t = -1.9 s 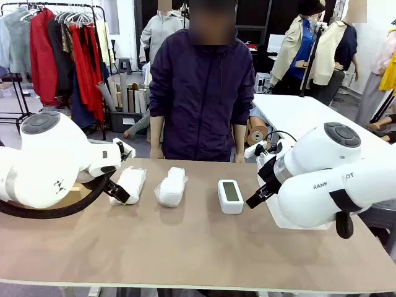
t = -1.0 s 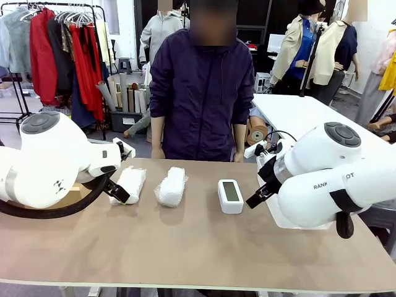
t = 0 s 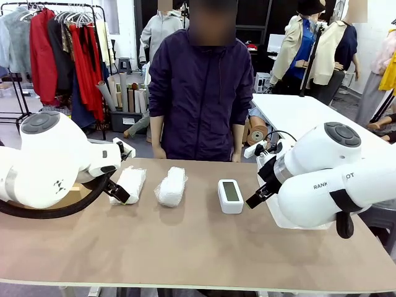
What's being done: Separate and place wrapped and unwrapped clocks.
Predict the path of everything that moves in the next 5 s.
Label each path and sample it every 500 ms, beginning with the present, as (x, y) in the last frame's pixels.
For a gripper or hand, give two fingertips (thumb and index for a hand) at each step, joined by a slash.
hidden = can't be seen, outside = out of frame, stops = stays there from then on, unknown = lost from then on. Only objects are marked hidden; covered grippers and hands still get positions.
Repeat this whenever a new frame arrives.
hand on the left: (165, 162)/(161, 169) (165, 162)/(161, 169) (166, 162)/(161, 169) (165, 162)/(161, 169) (160, 160)/(155, 168) (152, 160)/(147, 168) (147, 160)/(142, 168) stops
hand on the right: (231, 165)/(235, 172) (231, 165)/(235, 172) (231, 165)/(235, 172) (230, 165)/(235, 172) (226, 165)/(231, 172) (221, 165)/(226, 172) (217, 165)/(222, 173) stops
robot's left gripper: (125, 201)/(105, 188) (125, 201)/(105, 188) (129, 207)/(112, 192) (115, 178)/(109, 160) (108, 170)/(113, 149) (107, 165)/(112, 144) (103, 163)/(110, 143) (91, 143)/(101, 125) (92, 131)/(101, 115) stops
robot's right gripper: (267, 191)/(248, 205) (267, 191)/(248, 205) (249, 190)/(229, 201) (242, 169)/(227, 175) (243, 156)/(240, 166) (244, 155)/(245, 167) (246, 149)/(248, 162) (247, 129)/(254, 143) (251, 120)/(258, 133) stops

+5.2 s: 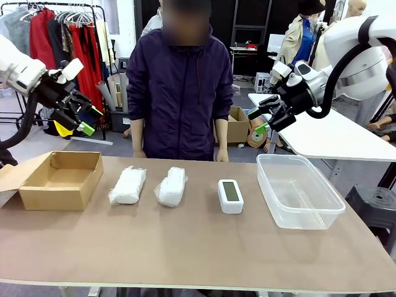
hand on the right: (217, 161)/(222, 169) (219, 140)/(222, 146) (215, 144)/(223, 156) (212, 145)/(222, 160) (213, 144)/(223, 159) (212, 142)/(223, 157) (212, 142)/(223, 157) (211, 142)/(222, 157) (211, 142)/(222, 157) (212, 142)/(223, 157) (215, 141)/(225, 157)
robot's right gripper: (250, 118)/(256, 131) (250, 118)/(256, 131) (250, 118)/(256, 131) (250, 118)/(256, 131) (250, 118)/(256, 131) (250, 118)/(256, 131) (250, 118)/(256, 131) (250, 119)/(256, 131) (241, 114)/(245, 121) (250, 120)/(244, 126) (254, 136)/(244, 143)

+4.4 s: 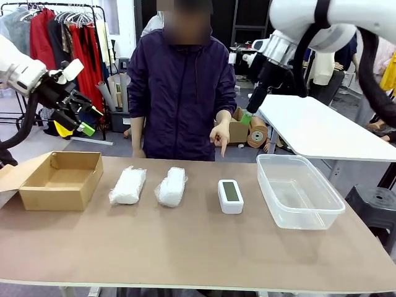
hand on the left: (145, 158)/(140, 166) (149, 158)/(144, 165) (153, 158)/(148, 165) (157, 158)/(152, 165) stops
hand on the right: (212, 142)/(223, 157) (214, 142)/(225, 157) (217, 141)/(227, 156) (220, 141)/(229, 157) (223, 142)/(230, 158) outside outside outside outside outside outside
robot's right gripper: (248, 116)/(244, 123) (254, 135)/(245, 143) (253, 135)/(243, 143) (251, 139)/(233, 146) (250, 155)/(223, 162) (235, 177)/(209, 182) (233, 181)/(207, 183) (235, 183)/(210, 186) (240, 186)/(215, 188) (242, 191)/(218, 192) (243, 194)/(219, 195)

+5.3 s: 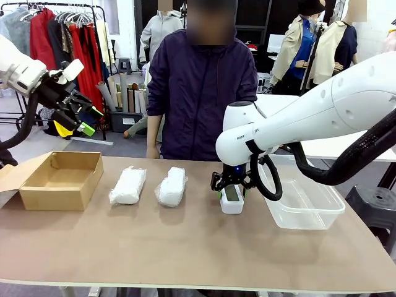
white digital clock: (230, 196) (232, 197) (232, 191) (236, 174) (238, 148) (237, 125) (236, 113) (237, 114) (237, 114) (237, 114) (244, 119)
hand on the left: (160, 159)/(155, 166) (161, 160)/(156, 166) (161, 158)/(156, 165) (164, 149)/(162, 155) outside outside outside outside outside outside outside
robot's right gripper: (244, 196)/(220, 197) (241, 197)/(221, 198) (241, 194)/(222, 194) (246, 174)/(226, 174) (248, 147)/(229, 147) (249, 120)/(229, 119) (247, 113)/(227, 113) (247, 114)/(227, 114) stops

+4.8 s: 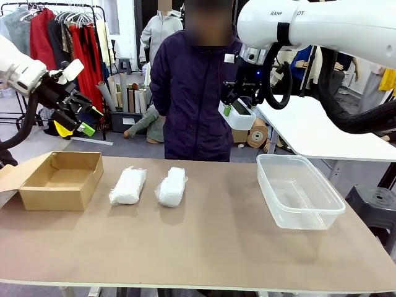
white digital clock: (237, 114) (256, 128) (274, 142) (290, 157) (298, 167) (299, 168) (297, 174) (295, 181) (294, 189) (294, 193) (293, 195)
robot's right gripper: (247, 114)/(227, 114) (259, 121)/(241, 123) (284, 138)/(266, 141) (299, 159)/(282, 162) (308, 166)/(290, 169) (307, 167)/(289, 169) (305, 171)/(288, 173) (303, 180)/(287, 183) (302, 187)/(285, 189) (301, 192)/(284, 195) (302, 192)/(284, 195)

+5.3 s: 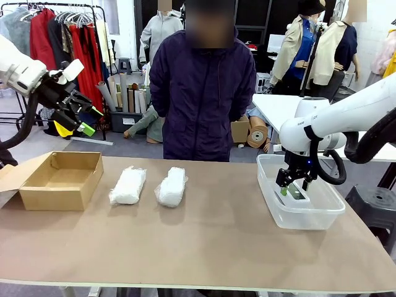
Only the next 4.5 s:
robot's right gripper: (303, 189)/(283, 193) (305, 183)/(285, 187) (306, 181)/(286, 185) (306, 181)/(286, 186) (294, 160)/(280, 170) (276, 136)/(273, 149) (266, 122)/(274, 135) (268, 111)/(275, 121) (273, 111)/(279, 119) (272, 111)/(278, 119)

